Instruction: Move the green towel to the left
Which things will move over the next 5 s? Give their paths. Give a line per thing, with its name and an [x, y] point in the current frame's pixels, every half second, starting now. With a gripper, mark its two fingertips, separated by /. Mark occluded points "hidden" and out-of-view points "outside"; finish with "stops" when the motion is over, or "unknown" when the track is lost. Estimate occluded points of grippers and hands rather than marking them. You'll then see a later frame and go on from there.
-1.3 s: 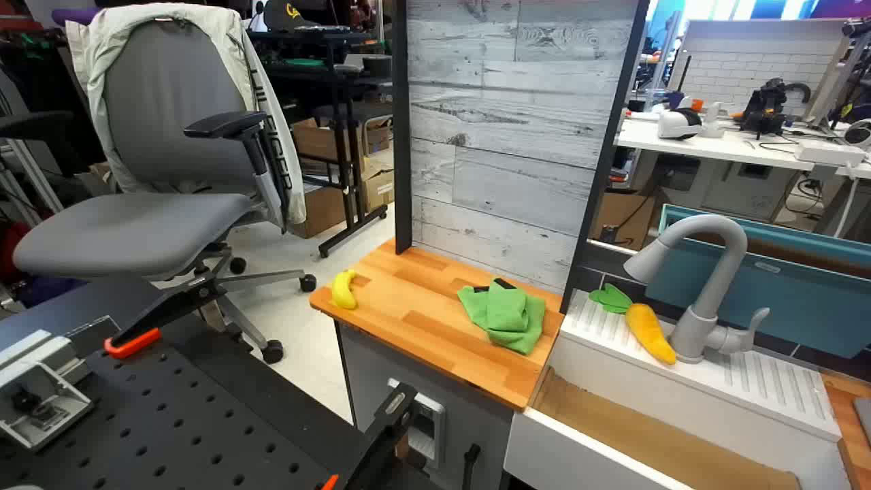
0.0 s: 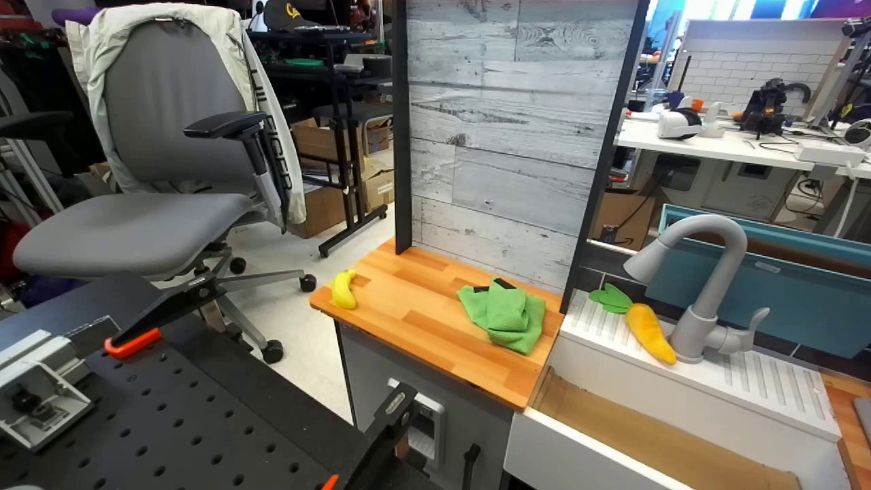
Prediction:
green towel: [504, 314] [504, 314] [504, 314] [504, 314] [504, 314] [504, 314] [504, 315] [504, 315] [500, 314] [489, 308] [478, 302]
gripper: outside outside outside [550, 36]/[449, 33] [575, 189]/[498, 171] [565, 255]/[502, 231] [560, 298]/[503, 272] [547, 326]/[495, 301] [535, 343]/[485, 320] [531, 339]/[480, 322] [505, 326]/[456, 316]

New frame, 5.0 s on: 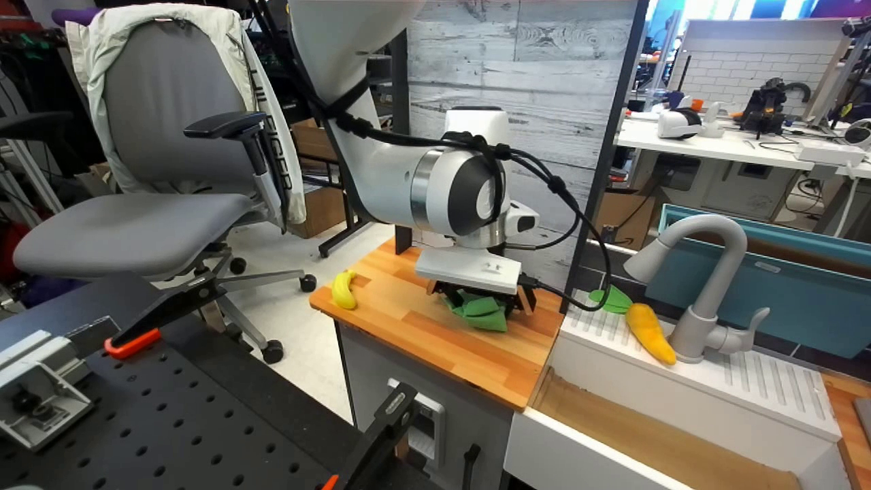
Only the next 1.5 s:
green towel: [478, 302] [441, 291] [405, 282] [386, 279]
gripper: [505, 326]/[456, 316] [469, 312]/[423, 306] [429, 301]/[385, 298] [415, 290]/[371, 286]

